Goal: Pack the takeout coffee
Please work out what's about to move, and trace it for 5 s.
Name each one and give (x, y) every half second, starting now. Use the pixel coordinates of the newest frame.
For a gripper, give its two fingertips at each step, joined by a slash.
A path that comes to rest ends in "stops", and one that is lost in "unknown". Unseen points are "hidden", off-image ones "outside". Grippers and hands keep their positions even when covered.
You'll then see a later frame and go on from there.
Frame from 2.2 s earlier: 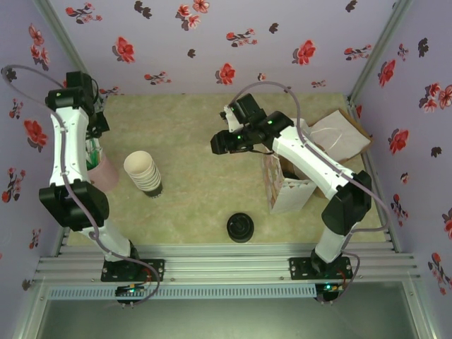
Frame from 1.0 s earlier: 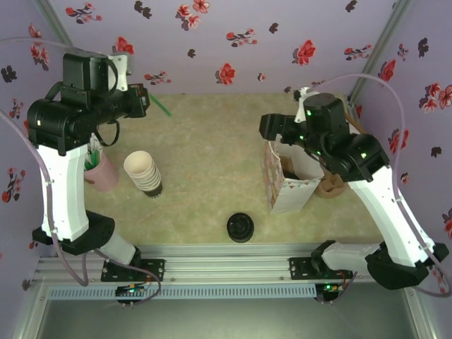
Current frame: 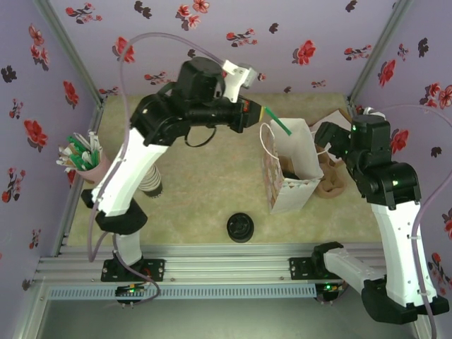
green wrapped straw: (277, 121) (281, 144) hidden hidden hidden hidden hidden hidden hidden hidden hidden
white paper napkin: (338, 137) (338, 137) (338, 137) (338, 137) (338, 137) (338, 137) (338, 137) (338, 136) (340, 134) (347, 132) (365, 124)
robot's left gripper: (262, 111)/(262, 111) (269, 130)/(285, 136) (235, 103)/(262, 110) (205, 125)/(229, 124) (209, 133)/(231, 131) (211, 135)/(233, 133) stops
robot's right gripper: (326, 130)/(356, 143) (330, 130)/(358, 146) (352, 121)/(372, 143) (347, 126)/(359, 140) (336, 134)/(346, 142) (332, 144)/(342, 150) (333, 148)/(339, 151) (338, 140)/(342, 142) (344, 135)/(344, 136) (350, 130)/(351, 130) (367, 123)/(367, 123)

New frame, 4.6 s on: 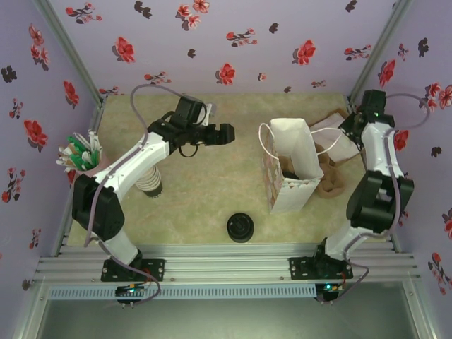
white paper napkin: (349, 132) (370, 122) (353, 120) (330, 126) (311, 138) (300, 131) (297, 141) (297, 147) (296, 151) stops
robot's left gripper: (212, 138)/(233, 135) (213, 138)/(234, 137) (209, 142)/(230, 141) (205, 143)/(227, 142) (205, 144)/(227, 144) stops
robot's right gripper: (350, 133)/(351, 133) (371, 123)/(371, 123) (374, 111)/(374, 111) (336, 133)/(337, 134) (322, 136)/(323, 136) (306, 136)/(306, 136) (299, 149)/(299, 149) (298, 161)/(299, 161) (288, 162)/(289, 162) (285, 159)/(296, 155) (298, 144)/(318, 142)

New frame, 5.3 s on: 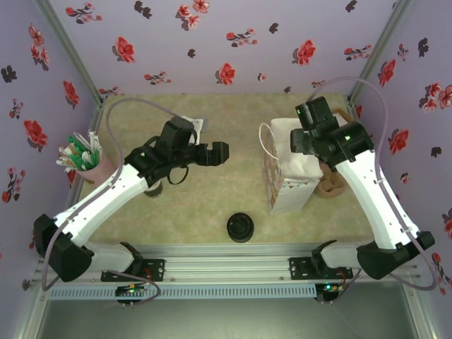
stack of paper cups: (144, 174) (144, 174) (144, 173) (144, 173) (143, 172) (141, 168) (140, 164) (139, 158) (136, 153) stops
robot's left gripper: (204, 148)/(227, 149) (199, 170)/(223, 176) (184, 197)/(208, 203) (167, 203)/(175, 202) (159, 200)/(164, 198) (159, 195)/(164, 194) (159, 189)/(164, 187) (158, 182)/(163, 180) (157, 175)/(162, 173) (161, 182)/(167, 180) (153, 189)/(176, 184)
robot's right gripper: (298, 140)/(315, 140) (337, 154)/(366, 164) (337, 172)/(364, 187) (334, 171)/(359, 184) (333, 169)/(358, 182) (333, 169)/(357, 182) (331, 169)/(356, 182) (332, 169)/(357, 182) (333, 169)/(358, 183) (334, 170)/(360, 185) (345, 179)/(370, 197)

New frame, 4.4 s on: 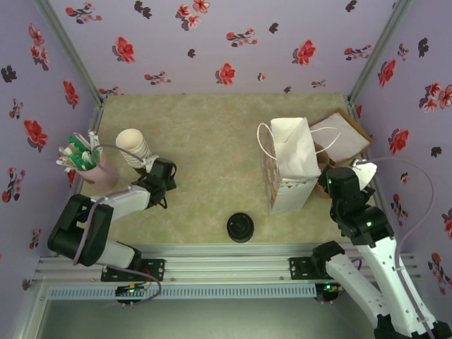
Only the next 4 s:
stack of paper cups: (136, 151) (136, 151) (136, 151) (136, 151) (136, 149) (136, 147) (136, 145) (135, 143) (134, 141)
brown pulp cup carrier: (323, 172) (323, 171) (323, 170) (323, 169) (322, 167) (321, 166) (321, 165) (319, 163) (317, 161)
robot's left gripper: (160, 179)/(165, 177) (158, 191)/(175, 187) (140, 188)/(165, 180) (140, 179)/(166, 175) (132, 171)/(160, 167) (108, 174)/(134, 165) (120, 167)/(146, 164) (121, 164)/(146, 161) (121, 161)/(146, 158)
robot's right gripper: (334, 169)/(359, 183) (343, 178)/(370, 196) (328, 176)/(354, 188) (334, 178)/(357, 194) (327, 167)/(350, 180) (324, 161)/(347, 173) (322, 160)/(345, 172) (319, 160)/(343, 170) (313, 153)/(337, 161)

